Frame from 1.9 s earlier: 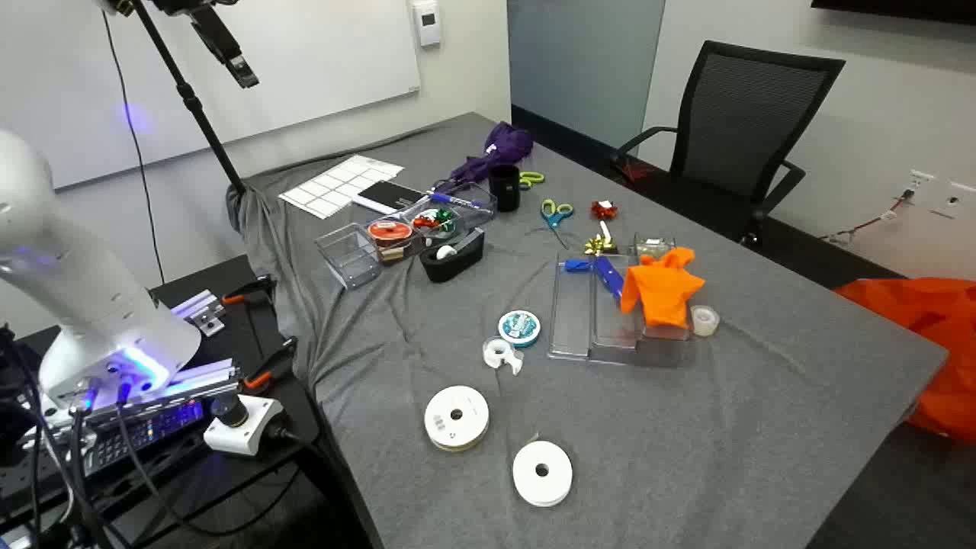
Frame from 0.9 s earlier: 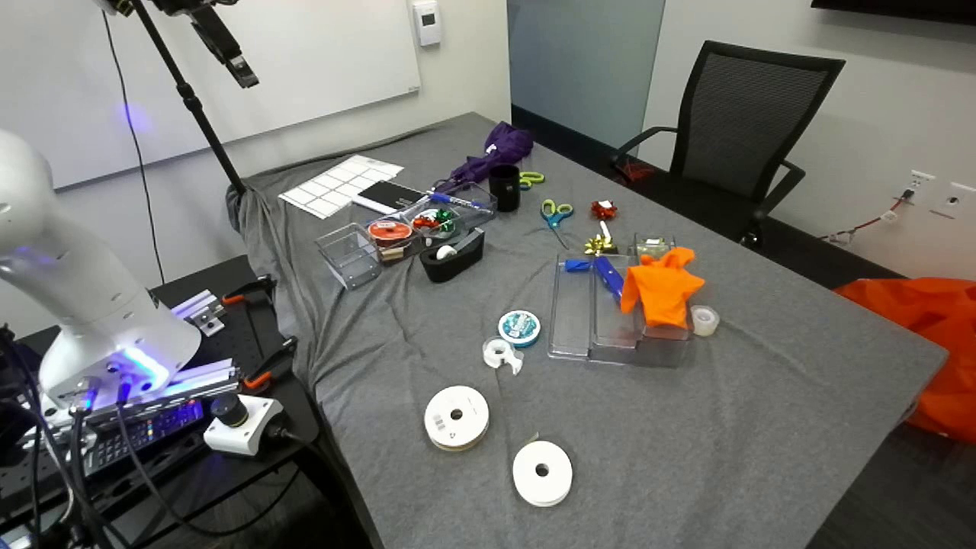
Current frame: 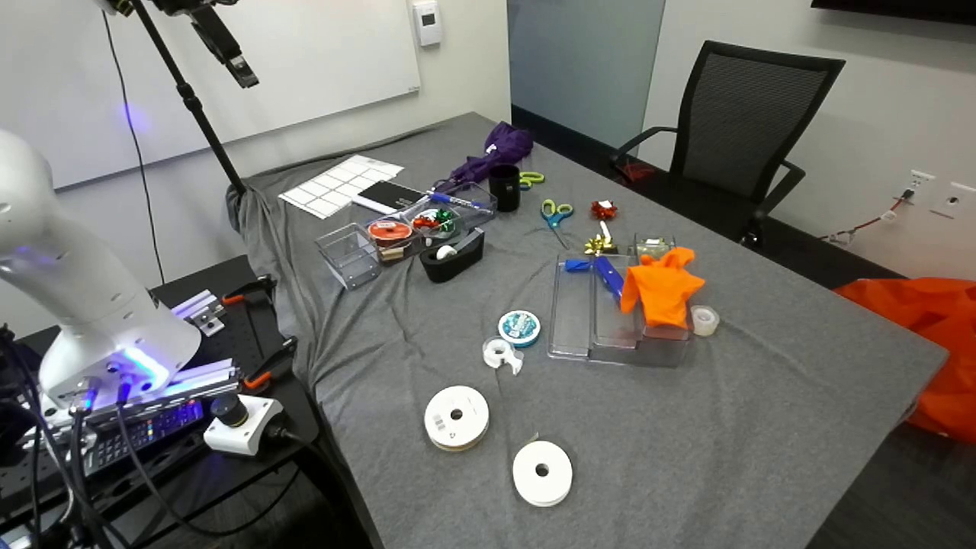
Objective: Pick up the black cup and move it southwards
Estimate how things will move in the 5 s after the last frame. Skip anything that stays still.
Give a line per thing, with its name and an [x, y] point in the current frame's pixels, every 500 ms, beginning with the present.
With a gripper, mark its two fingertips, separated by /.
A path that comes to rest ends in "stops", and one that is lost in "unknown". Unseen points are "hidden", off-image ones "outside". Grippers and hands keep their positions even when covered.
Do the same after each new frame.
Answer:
gripper: [254, 80]/[248, 82] [254, 80]/[248, 82] [254, 80]/[248, 82] [255, 80]/[248, 82] [289, 73]/[275, 72] [347, 67]/[321, 66] [415, 49]/[381, 56] [451, 43]/[417, 57] [453, 54]/[415, 63] [486, 77]/[445, 83] [510, 104]/[470, 111]

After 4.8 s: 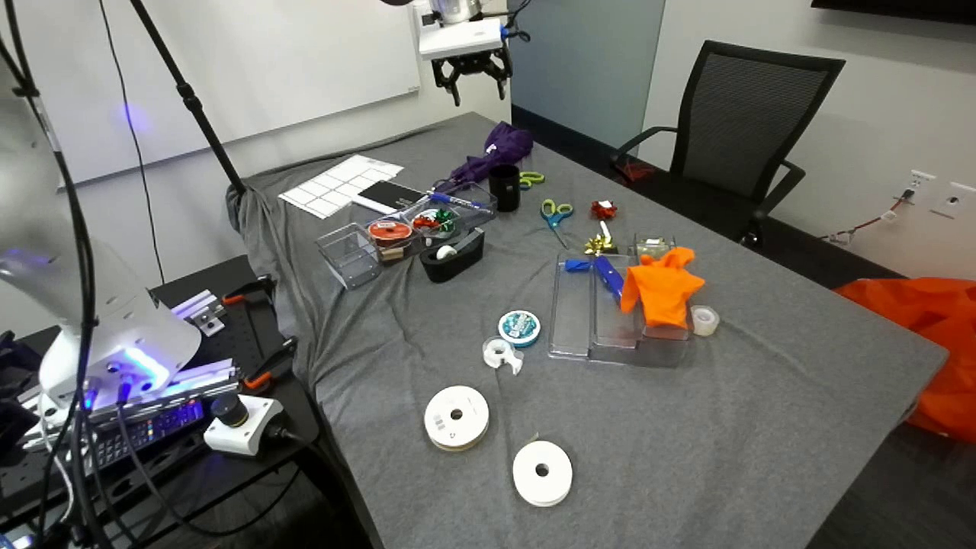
black cup: [505, 188] [505, 188] [505, 188] [505, 188] [505, 188] [505, 188] [505, 188] [505, 188] [506, 188] [508, 184] [514, 166]
gripper: [502, 95]/[461, 102] [517, 106]/[478, 114] [517, 119]/[478, 126] [523, 148]/[487, 156] [527, 170]/[494, 179] [526, 182]/[493, 191] [525, 187]/[501, 194] [520, 195]/[509, 198] [518, 203]/[511, 205] [519, 199]/[514, 200] [528, 180]/[521, 182]

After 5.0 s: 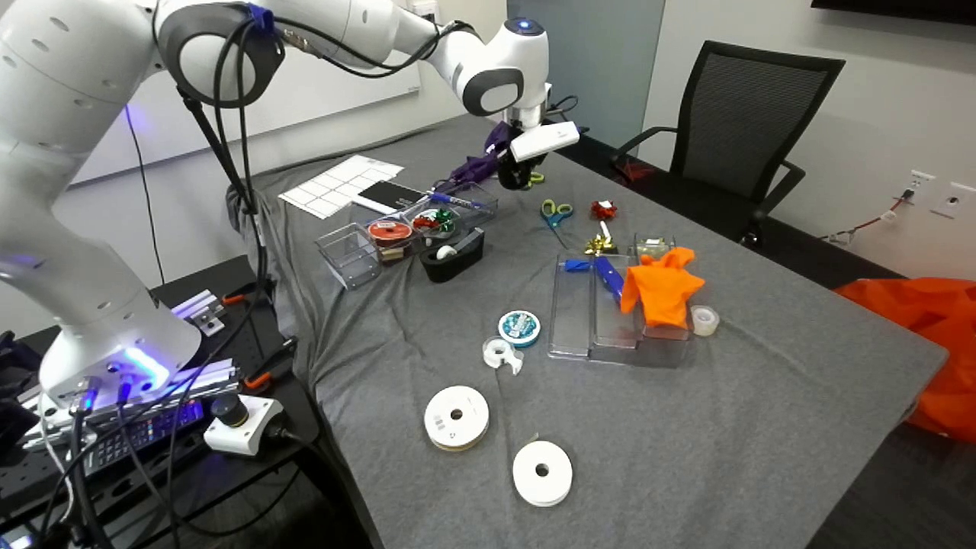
black cup: [514, 166] [503, 190] [491, 203] [476, 221] [456, 242] [434, 242] [417, 227] [410, 250] [403, 287] [399, 294] [398, 294]
gripper: [528, 180]/[521, 182] [520, 205]/[514, 207] [509, 222]/[502, 225] [493, 237]/[487, 240] [480, 262]/[474, 266] [463, 262]/[457, 266] [440, 240]/[433, 245] [434, 265]/[427, 270] [428, 304]/[422, 309] [420, 311]/[414, 316] [433, 295]/[418, 310]

